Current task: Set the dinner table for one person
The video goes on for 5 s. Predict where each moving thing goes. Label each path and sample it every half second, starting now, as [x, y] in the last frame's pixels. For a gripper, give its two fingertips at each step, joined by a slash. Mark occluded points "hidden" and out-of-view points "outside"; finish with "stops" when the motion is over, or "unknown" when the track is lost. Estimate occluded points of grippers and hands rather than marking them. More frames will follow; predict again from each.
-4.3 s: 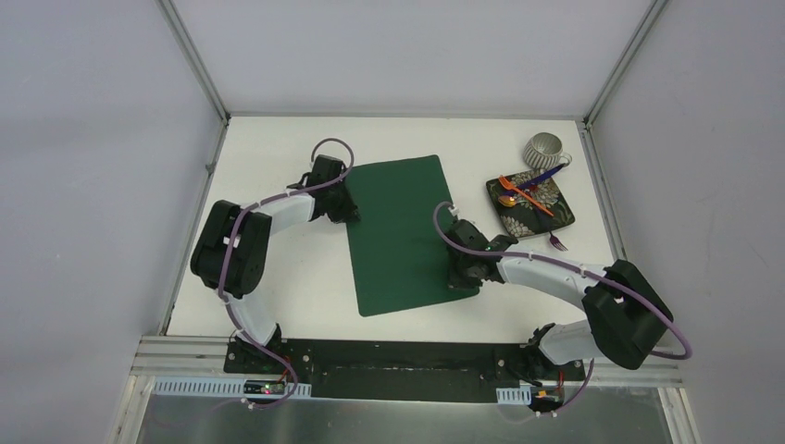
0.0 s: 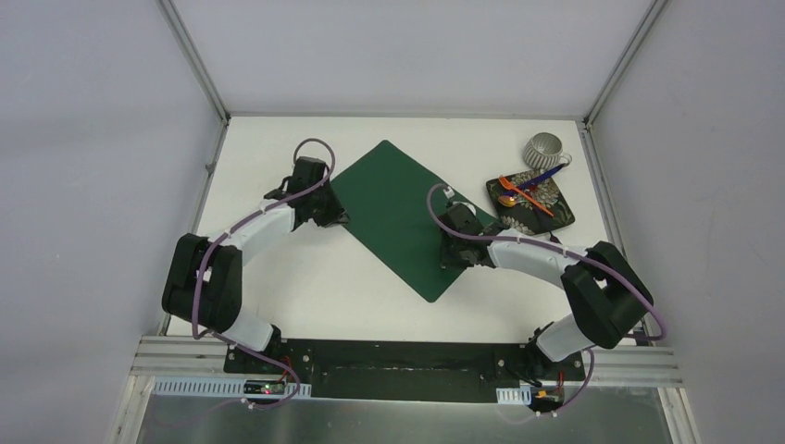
green placemat: [410, 220] [407, 222] [405, 225] [403, 228] stops
left gripper: [342, 224]/[347, 220] [339, 226]/[344, 221] [336, 228]/[342, 223] [333, 229]/[339, 225] [330, 231]/[336, 227] [328, 232]/[334, 229] [328, 235]/[334, 231] [330, 238]/[337, 234] [333, 241]/[339, 238] [335, 244]/[342, 241] [338, 247]/[345, 244]
right gripper: [442, 264]/[446, 269] [443, 261]/[448, 266] [444, 259]/[449, 263] [445, 256]/[451, 260] [446, 254]/[452, 258] [447, 251]/[453, 255] [449, 249]/[455, 253] [452, 247]/[458, 251] [455, 245]/[461, 249] [458, 243]/[464, 246] [460, 241]/[467, 244]

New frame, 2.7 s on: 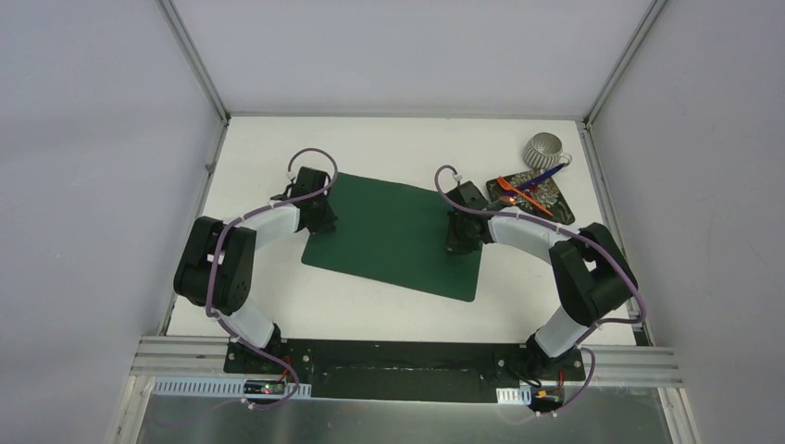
left gripper: [326, 233]/[332, 229] [329, 236]/[335, 233] [331, 239]/[338, 236] [334, 242]/[341, 239] [336, 245]/[344, 242] [339, 248]/[346, 246] [340, 247]/[347, 245] [340, 245]/[347, 243] [340, 243]/[347, 241] stops
right gripper: [448, 250]/[454, 254] [450, 248]/[457, 252] [453, 246]/[459, 250] [456, 244]/[462, 248] [459, 242]/[465, 246] [462, 240]/[468, 243] [462, 238]/[468, 242] [461, 236]/[468, 240] stops

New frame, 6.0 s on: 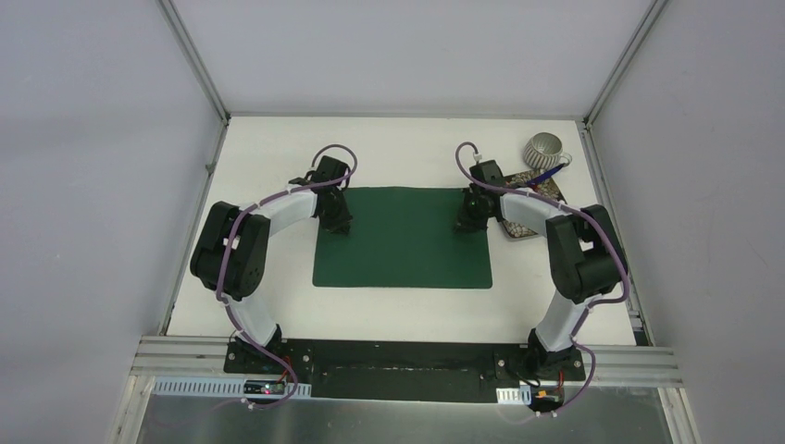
left gripper: [340, 234]/[347, 233] [320, 225]/[356, 212] [318, 198]/[340, 176] [331, 212]/[352, 193] [347, 179]/[372, 165] [339, 205]/[361, 187] [312, 184]/[339, 148] [320, 134]/[347, 98] [354, 155]/[375, 141] [363, 187]/[381, 177] [367, 198]/[382, 192]
right gripper: [457, 228]/[465, 232] [454, 220]/[484, 229] [494, 171]/[515, 212] [464, 188]/[483, 215] [456, 147]/[472, 167] [459, 184]/[475, 204] [482, 161]/[502, 197] [480, 130]/[496, 159] [496, 184]/[515, 195] [519, 178]/[539, 190] [538, 173]/[559, 186]

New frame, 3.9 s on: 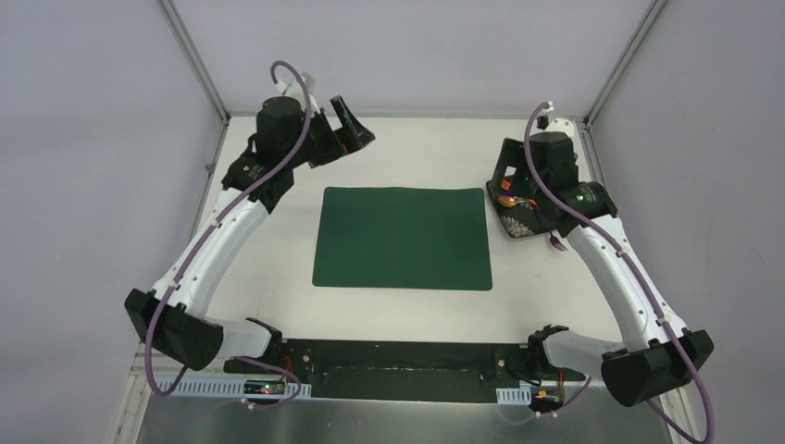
purple metal fork: [541, 222] [541, 222] [541, 222] [541, 222] [541, 222] [541, 222] [541, 222] [541, 222] [541, 222] [535, 222] [516, 227]
left gripper: [353, 151]/[374, 136] [362, 182]/[380, 172] [367, 199]/[383, 193] [370, 195]/[383, 191] [375, 195]/[390, 190] stops
right gripper: [493, 185]/[512, 196] [516, 179]/[536, 191] [536, 174]/[557, 186] [540, 178]/[561, 190] [527, 193]/[545, 207] [514, 191]/[534, 202] [516, 195]/[534, 203] [515, 198]/[530, 203] [516, 199]/[526, 202] [512, 202]/[520, 205] [510, 203]/[517, 204]

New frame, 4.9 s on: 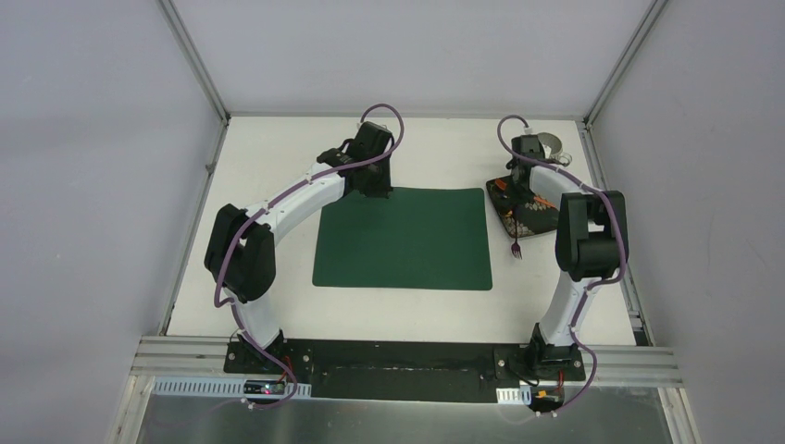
shiny gold spoon: [514, 199] [511, 203] [510, 204] [506, 204] [491, 215] [473, 233] stops
purple metal fork: [515, 226] [525, 237] [530, 246] stops
right gripper: [510, 202]/[518, 204] [507, 205]/[515, 207] [507, 206]/[514, 207] [502, 207]/[510, 208] [486, 219]/[494, 220] [470, 239]/[480, 240] [472, 227]/[486, 228] [482, 207]/[499, 209] [491, 194]/[507, 197] [499, 189]/[513, 191] [506, 187]/[517, 186]

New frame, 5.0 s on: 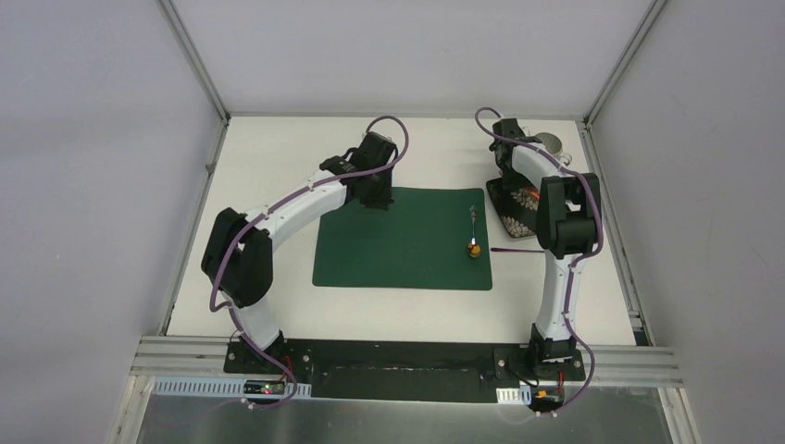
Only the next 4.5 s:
orange plastic fork: [525, 189] [527, 189] [525, 192] [515, 197] [492, 200] [472, 201] [428, 208] [385, 219] [356, 238] [351, 243]
left gripper: [377, 209]/[391, 207] [377, 209]/[391, 207] [377, 209]/[391, 207] [377, 209]/[391, 207] [377, 209]/[391, 207] [371, 209]/[385, 207] [335, 213]/[351, 207] [305, 216]/[321, 206] stops
right gripper: [507, 186]/[518, 185] [514, 185]/[522, 183] [513, 187]/[520, 185] [507, 195]/[514, 193] [487, 200]/[494, 198] [468, 200]/[475, 199] [424, 208]/[432, 207] [381, 219]/[389, 219] [352, 238]/[360, 238] [348, 243]/[356, 243]

